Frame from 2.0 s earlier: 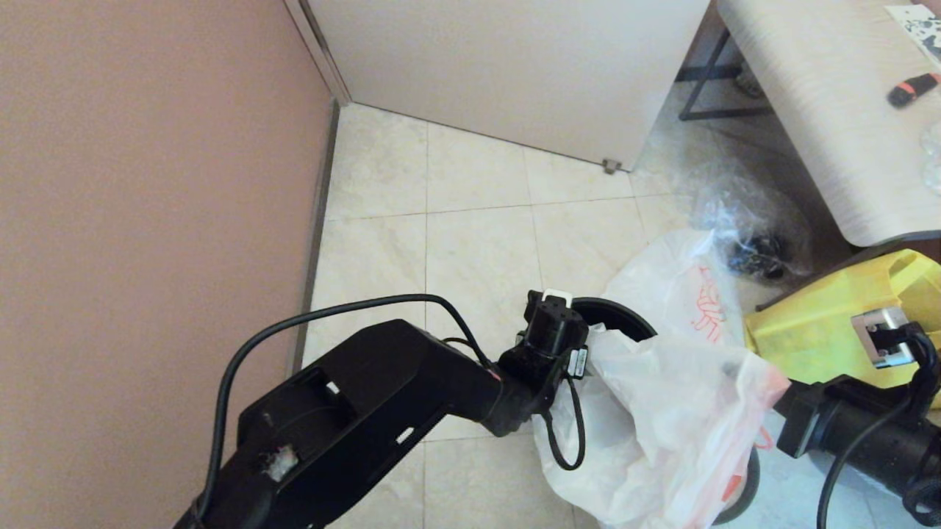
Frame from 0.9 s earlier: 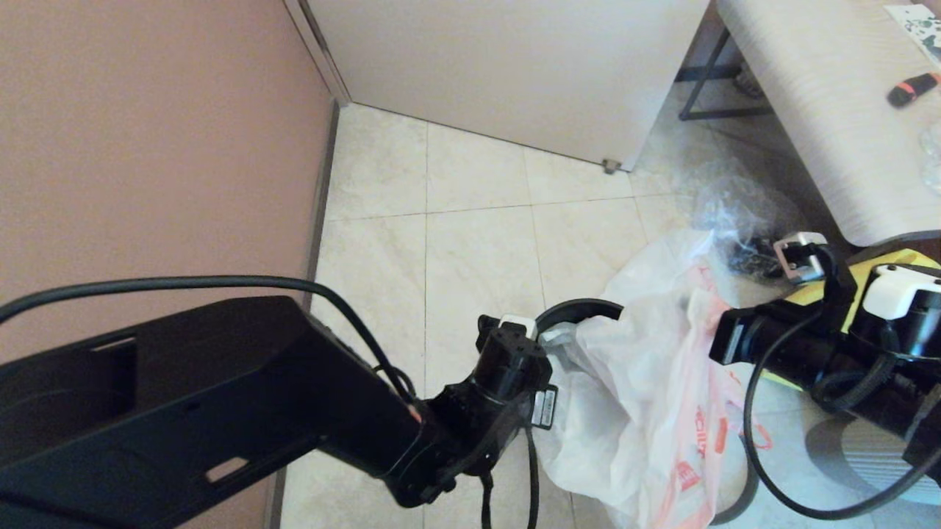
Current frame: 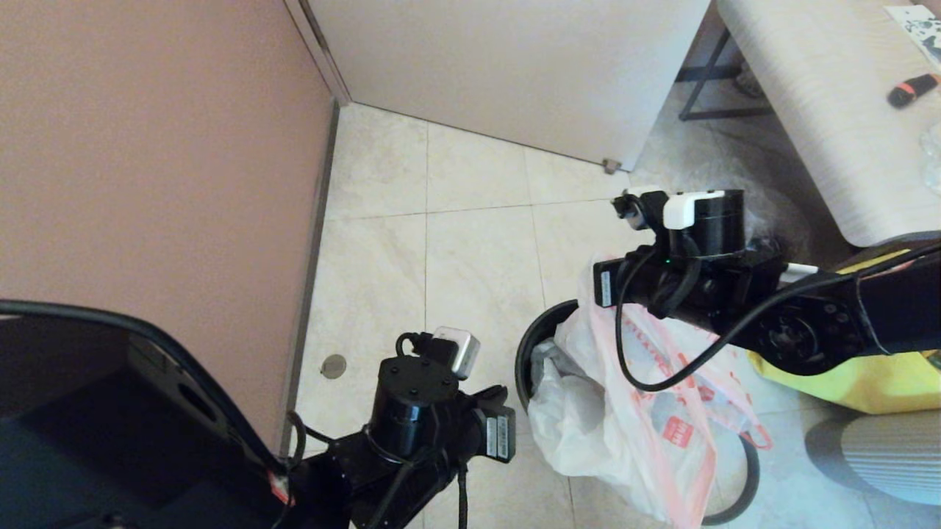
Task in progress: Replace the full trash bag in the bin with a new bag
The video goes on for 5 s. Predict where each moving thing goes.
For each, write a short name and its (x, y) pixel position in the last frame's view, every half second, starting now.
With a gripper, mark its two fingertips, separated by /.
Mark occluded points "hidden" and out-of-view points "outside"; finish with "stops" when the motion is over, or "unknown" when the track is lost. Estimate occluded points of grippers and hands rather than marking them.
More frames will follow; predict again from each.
white plastic bag with pink drawstring: (625, 406) (620, 397) (620, 398) (620, 397) (617, 397) (611, 386) (600, 373) (608, 386) (604, 380) (600, 373) (596, 371)
robot's left gripper: (503, 391)/(504, 392) (525, 388)/(527, 389) (541, 363)/(589, 372) (543, 343)/(608, 350) (536, 331)/(599, 334) (529, 357)/(532, 357) (496, 347)/(497, 347) (496, 341)/(497, 341) (495, 338)/(496, 338) (488, 327)/(489, 327) (478, 320)/(479, 320)
robot's right gripper: (598, 264)/(599, 263) (561, 261)/(562, 261) (566, 264)/(567, 264) (563, 263)/(565, 263) (564, 262)/(565, 262) (564, 258)/(565, 258) (567, 266)/(569, 265) (587, 294)/(628, 284) (659, 356)/(732, 361) (679, 430)/(765, 445) (643, 388)/(715, 415)

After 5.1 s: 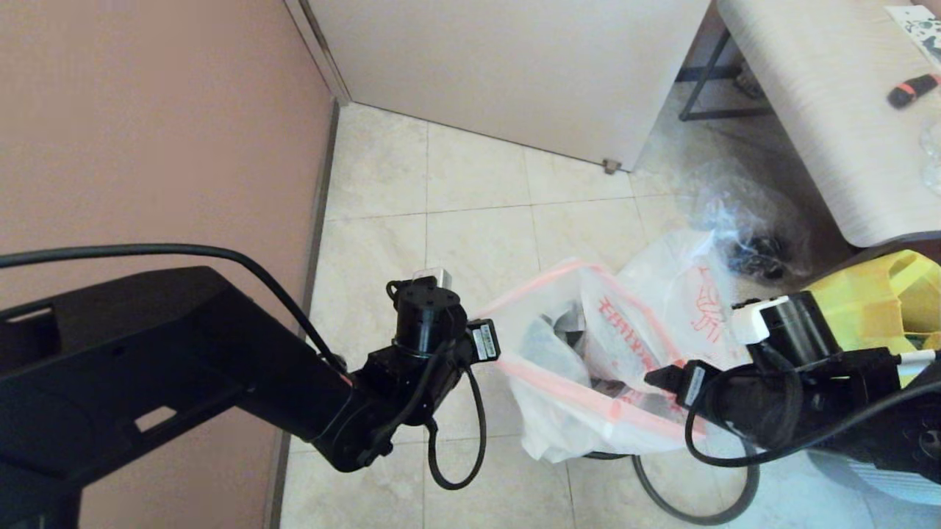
white plastic bag with pink drawstring: (594, 370) (591, 370) (599, 382) (607, 411) (592, 434) (593, 422) (600, 401) (602, 418) (585, 429) (588, 392) (583, 367)
black round trash bin: (594, 373) (594, 373) (594, 373) (594, 373) (594, 373) (594, 373) (594, 373) (594, 373) (594, 373) (594, 359) (594, 332)
robot's left gripper: (476, 322)/(477, 322) (473, 319)/(474, 319) (471, 337)/(472, 337) (476, 397)/(477, 397) (483, 444)/(484, 444) (466, 408)/(467, 408) (483, 387)/(484, 387) (482, 418)/(483, 418) (482, 427)/(483, 427) (478, 384)/(479, 384) (473, 379)/(474, 379)
robot's right gripper: (647, 378)/(716, 412) (655, 405)/(708, 432) (685, 444)/(687, 444) (705, 478)/(706, 478) (673, 486)/(674, 486) (681, 447)/(682, 447) (690, 417)/(691, 417) (697, 456)/(699, 456) (670, 459)/(672, 459) (681, 414)/(683, 414) (670, 386)/(671, 386)

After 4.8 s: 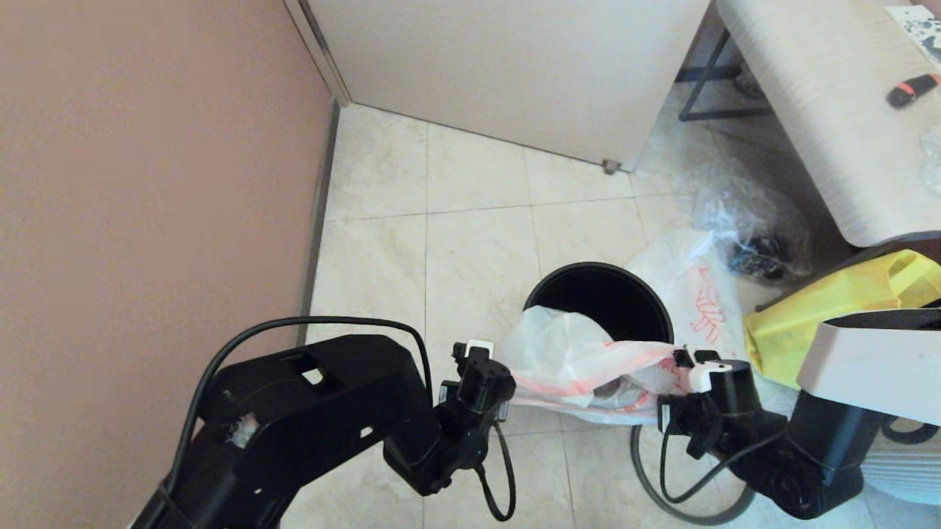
white plastic bag with pink drawstring: (588, 369) (574, 363) (578, 369) (587, 384) (590, 385) (599, 386) (606, 386) stops
robot's left gripper: (476, 381)/(477, 381) (468, 375)/(469, 375) (451, 380)/(471, 382) (439, 409)/(487, 419) (441, 411)/(500, 425) (463, 398)/(526, 410) (497, 411)/(567, 410) (520, 401)/(586, 394) (518, 400)/(585, 392) (528, 381)/(590, 370) (540, 385)/(571, 379)
robot's right gripper: (678, 400)/(679, 400) (659, 377)/(661, 377) (653, 393)/(677, 391) (651, 420)/(703, 410) (645, 410)/(708, 400) (648, 418)/(709, 408) (655, 420)/(714, 409) (654, 415)/(713, 404) (656, 419)/(715, 407) (654, 414)/(712, 402) (654, 411)/(712, 399)

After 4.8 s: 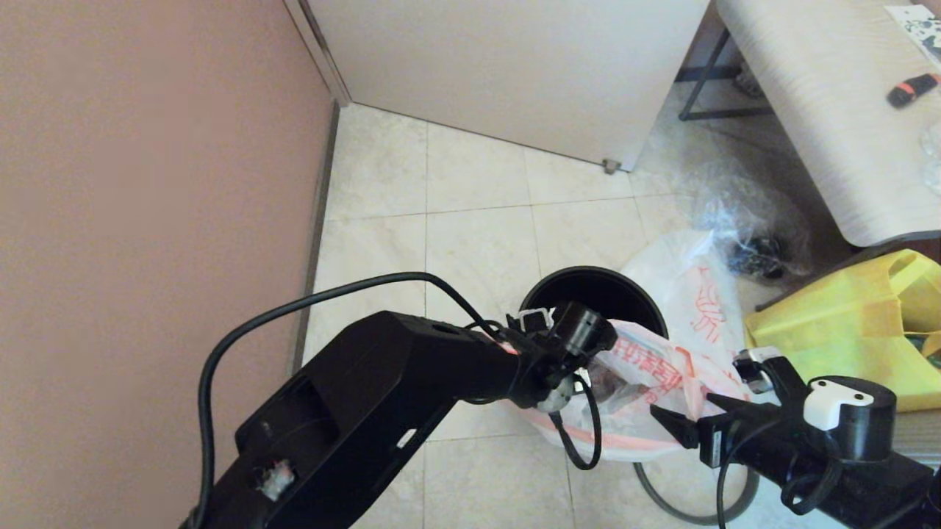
white plastic bag with pink drawstring: (610, 386) (611, 398) (596, 398) (548, 380) (526, 388) (514, 375) (498, 361) (478, 351) stops
black round trash bin: (593, 338) (604, 350) (597, 352) (551, 339) (529, 344) (522, 335) (506, 324) (486, 315) stops
robot's left gripper: (533, 382)/(578, 374) (551, 380)/(557, 379) (528, 364)/(534, 363) (474, 364)/(480, 362) (458, 364)/(464, 363) (454, 352)/(460, 350) (433, 344)/(438, 342) (424, 336)/(430, 334) (416, 335)/(422, 333) stops
robot's right gripper: (654, 411)/(712, 399) (653, 414)/(712, 401) (659, 413)/(717, 400) (640, 394)/(702, 381) (613, 381)/(652, 365) (607, 366)/(608, 365) (570, 344)/(571, 343) (560, 317)/(561, 316) (530, 316)/(562, 305) (516, 338)/(570, 324) (539, 349)/(541, 349)

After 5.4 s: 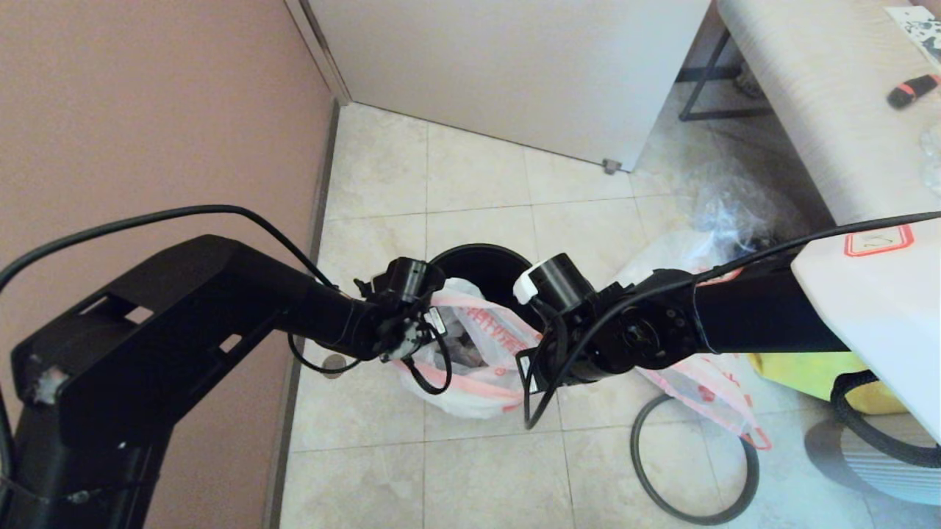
white plastic bag with pink drawstring: (470, 351) (470, 354) (470, 347) (472, 337) (478, 338) (493, 360) (503, 374) (500, 369) stops
black round trash bin: (479, 312) (479, 312) (479, 312) (479, 312) (484, 317) (501, 339) (509, 353) stops
robot's left gripper: (415, 334)/(421, 332) (416, 336)/(422, 334) (417, 336)/(422, 333) (417, 336)/(423, 334) (431, 351)/(437, 349) (440, 372)/(447, 371) (442, 379)/(448, 377) (438, 367)/(445, 366) stops
robot's right gripper: (540, 368)/(541, 368) (541, 379)/(542, 378) (542, 355)/(543, 355) (556, 328)/(557, 328) (559, 292)/(560, 292) (555, 285)/(556, 285) (556, 274)/(557, 274) (559, 281)/(574, 280) (526, 306)/(566, 291) (511, 321)/(555, 293) (502, 335)/(547, 300)

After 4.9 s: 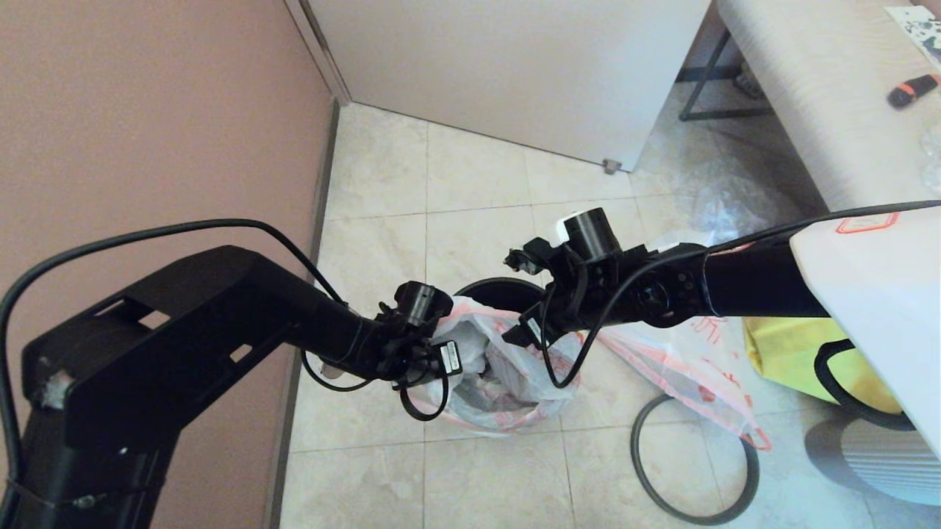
robot's right gripper: (503, 333)/(548, 299) (512, 343)/(531, 325) (530, 332)/(531, 330) (516, 331)/(540, 308) (507, 348)/(539, 316) (510, 350)/(533, 325) (528, 322)/(529, 321) (534, 284)/(535, 284) (559, 278)/(560, 277) (543, 303)/(544, 302) (519, 318)/(519, 317)

